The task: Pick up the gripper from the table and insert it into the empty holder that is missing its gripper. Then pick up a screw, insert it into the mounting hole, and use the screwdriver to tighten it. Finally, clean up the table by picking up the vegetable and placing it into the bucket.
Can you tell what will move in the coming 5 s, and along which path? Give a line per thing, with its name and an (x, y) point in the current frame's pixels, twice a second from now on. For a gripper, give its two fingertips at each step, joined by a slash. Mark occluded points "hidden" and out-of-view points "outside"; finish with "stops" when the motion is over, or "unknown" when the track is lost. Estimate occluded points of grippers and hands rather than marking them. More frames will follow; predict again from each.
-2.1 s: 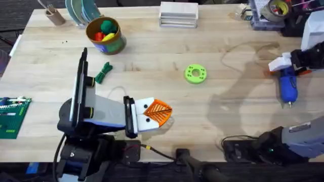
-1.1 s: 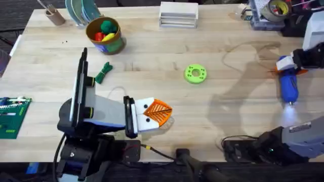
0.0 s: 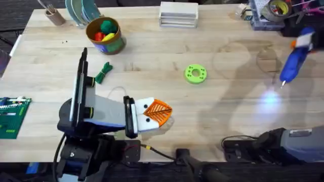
blue electric screwdriver: (297, 56) (316, 38) (295, 30) (236, 29) (167, 33) (142, 42) (135, 52) stops
right gripper: (292, 45)/(308, 50) outside (283, 3)/(296, 8) (235, 10)/(246, 10) (155, 22)/(162, 13) (126, 40)/(132, 29) (119, 50)/(126, 40) (118, 53)/(124, 42) stops

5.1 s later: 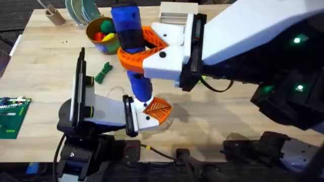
blue electric screwdriver: (133, 53) (133, 53) (132, 54) (132, 56) (136, 46) (160, 25) hidden hidden hidden hidden (207, 40)
left gripper: (171, 106)/(171, 108) (171, 106)/(171, 108) (171, 106)/(171, 108) (172, 106)/(172, 108) (172, 106)/(172, 108) (172, 106)/(172, 108) (172, 106)/(172, 108) (172, 106)/(172, 108) (172, 106)/(172, 108) (170, 100)/(173, 115) (169, 97)/(174, 119)
right gripper: (118, 53)/(125, 40) (118, 53)/(125, 40) (117, 55)/(124, 42) (117, 57)/(124, 44) (122, 47)/(128, 34) (146, 23)/(154, 13) (186, 27)/(194, 15) (197, 46)/(201, 30) (196, 54)/(201, 27) (196, 50)/(200, 21) (201, 39)/(200, 19)

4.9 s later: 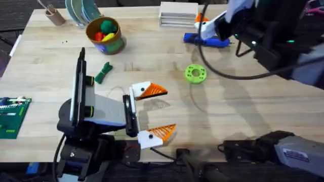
left gripper: (168, 92)/(176, 124) (169, 100)/(173, 113) (153, 80)/(169, 106) (127, 62)/(150, 77) (113, 56)/(131, 66) (99, 59)/(124, 69) (92, 63)/(120, 73) (94, 66)/(121, 76) (97, 67)/(117, 75) (101, 69)/(111, 74) (100, 69)/(111, 73)
right gripper: (197, 38)/(197, 18) (207, 42)/(206, 27) (207, 47)/(210, 37) (207, 47)/(210, 37) (207, 47)/(210, 37) (207, 47)/(210, 37) (207, 47)/(210, 37) (207, 47)/(210, 38) (207, 49)/(209, 40) stops

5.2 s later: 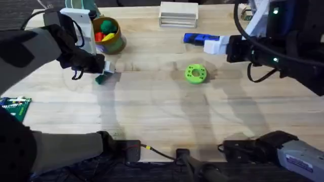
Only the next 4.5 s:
green toy bean bundle: (106, 75) (105, 74) (107, 74) (105, 68) (94, 38) (98, 26) (99, 24) hidden hidden (97, 31)
left gripper: (100, 69)/(111, 73) (96, 68)/(115, 74) (102, 70)/(112, 73) (101, 65)/(108, 67) (91, 37)/(98, 39) (95, 27)/(102, 27) (95, 25)/(103, 23) (90, 28)/(108, 24) (84, 31)/(112, 29) (75, 34)/(105, 35)

